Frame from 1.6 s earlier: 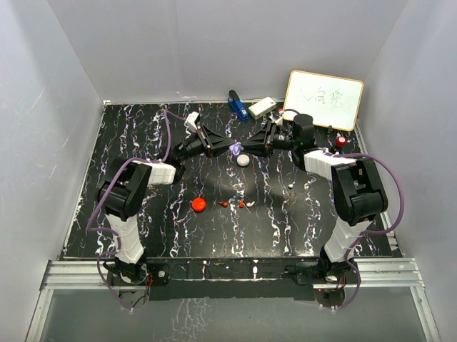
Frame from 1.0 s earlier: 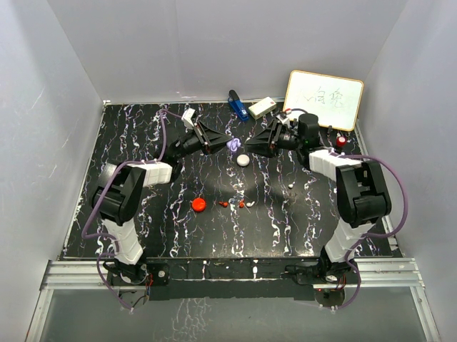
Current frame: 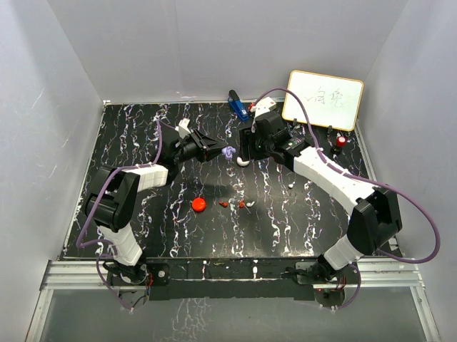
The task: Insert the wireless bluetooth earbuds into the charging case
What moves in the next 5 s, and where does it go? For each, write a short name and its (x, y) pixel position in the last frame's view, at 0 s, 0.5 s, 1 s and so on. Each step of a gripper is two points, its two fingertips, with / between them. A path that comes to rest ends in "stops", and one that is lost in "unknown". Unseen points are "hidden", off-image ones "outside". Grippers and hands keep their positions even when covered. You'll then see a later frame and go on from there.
purple charging case: (228, 152) (228, 152) (228, 152) (227, 151) (227, 149) (227, 147) (231, 141) hidden (228, 143) (215, 142) (201, 141)
robot's left gripper: (226, 147)/(227, 145) (226, 147)/(227, 145) (227, 147)/(227, 145) (227, 148)/(227, 146) (226, 150)/(226, 148) (224, 141)/(224, 139) (229, 137)/(228, 135) (231, 138)/(231, 136) (228, 141)/(228, 139) (228, 144)/(228, 142) (204, 142)/(203, 140)
robot's right gripper: (240, 154)/(251, 151) (239, 159)/(250, 156) (235, 162)/(246, 159) (235, 161)/(246, 158) (235, 161)/(246, 158) (245, 164)/(256, 162) (231, 158)/(244, 153) (229, 150)/(244, 146) (230, 148)/(245, 144) (244, 145)/(259, 142) (244, 144)/(267, 140)

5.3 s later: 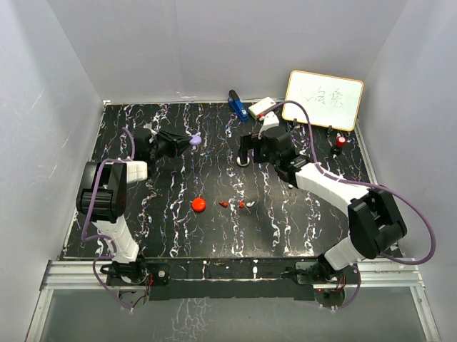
purple charging case: (196, 140) (195, 151) (192, 150) stops
robot's left gripper: (192, 140)/(192, 138) (192, 153)/(193, 151) (187, 151)/(189, 146) (178, 156)/(186, 140) (173, 155)/(181, 139) (172, 160)/(181, 144) (173, 159)/(181, 143) (174, 161)/(182, 145) (175, 163)/(183, 147) (178, 159)/(185, 144) (179, 160)/(185, 145)
robot's right gripper: (239, 151)/(260, 146) (241, 152)/(262, 147) (241, 157)/(262, 153) (241, 166)/(262, 162) (235, 163)/(256, 160) (232, 155)/(253, 153) (241, 162)/(263, 159) (249, 167)/(271, 164) (242, 168)/(262, 164) (239, 164)/(257, 160) (242, 163)/(255, 160)

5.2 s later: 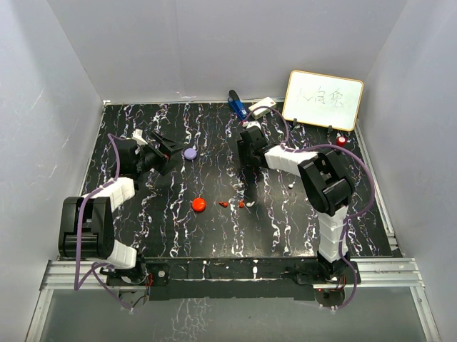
robot's left gripper: (179, 160)/(185, 145) (184, 159)/(189, 145) (194, 166)/(197, 154) (204, 170)/(207, 157) (209, 169)/(210, 159) (210, 166)/(210, 161) stops
robot's right gripper: (244, 161)/(254, 160) (241, 165)/(250, 162) (219, 173)/(225, 166) (211, 174)/(215, 166) (209, 169)/(213, 161) stops

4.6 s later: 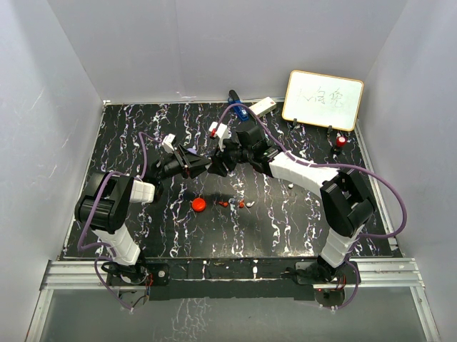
white charging case: (209, 164) (209, 163) (209, 162) (209, 159) (209, 155) (210, 157) (211, 158) (212, 154) (213, 149) stops
robot's left gripper: (211, 165)/(211, 161) (211, 165)/(211, 162) (210, 164)/(210, 162) (209, 162)/(209, 160) (206, 156)/(206, 154) (209, 158)/(209, 156) (209, 158)/(210, 156) (211, 153)/(212, 151) (212, 150)/(213, 148) stops
robot's right gripper: (208, 168)/(212, 160) (209, 168)/(213, 159) (209, 168)/(214, 158) (220, 149)/(235, 136) (221, 150)/(241, 146) (218, 156)/(237, 152) (215, 155)/(235, 152) (215, 162)/(235, 159) (215, 163)/(235, 159) (216, 162)/(235, 160) (226, 166)/(247, 163)

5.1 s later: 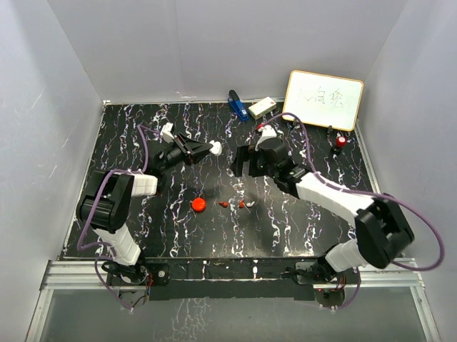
white charging case: (216, 148) (215, 151) (214, 153) (216, 154) (220, 152) (221, 151) (222, 150) (222, 150) stops
robot's right gripper: (231, 166)/(252, 163) (244, 178)/(264, 175) (228, 163)/(248, 158) (230, 153)/(241, 156) (222, 146)/(227, 150) (222, 147)/(224, 150) (223, 147)/(224, 149) (223, 148)/(224, 150) (225, 149)/(225, 150) (226, 150)/(227, 151) (228, 151)/(229, 152)

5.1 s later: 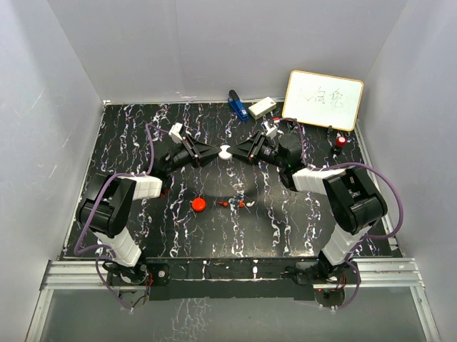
robot's right gripper: (228, 150)/(229, 152) (228, 150)/(229, 151) (228, 150)/(229, 151) (228, 151)/(228, 152) (228, 150)/(228, 151) (228, 149)/(228, 151) (226, 147)/(229, 155) (230, 142)/(237, 148) (225, 151)/(236, 156) (226, 152)/(236, 157) (228, 155)/(239, 160)

